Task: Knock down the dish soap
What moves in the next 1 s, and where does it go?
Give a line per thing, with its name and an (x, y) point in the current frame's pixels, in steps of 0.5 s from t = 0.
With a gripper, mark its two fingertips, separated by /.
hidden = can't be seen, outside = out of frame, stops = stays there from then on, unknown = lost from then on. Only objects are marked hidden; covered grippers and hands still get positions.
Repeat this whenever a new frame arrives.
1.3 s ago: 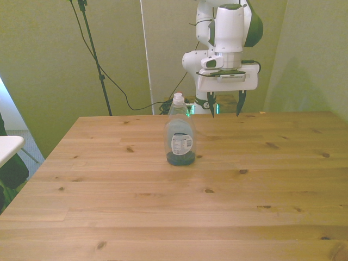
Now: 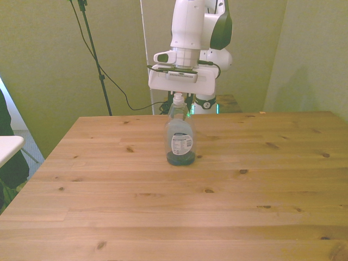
clear dish soap bottle: (181, 134) (181, 137) (184, 175)
robot gripper: (170, 119)/(186, 120) (177, 125)/(181, 125) (183, 144)/(185, 144)

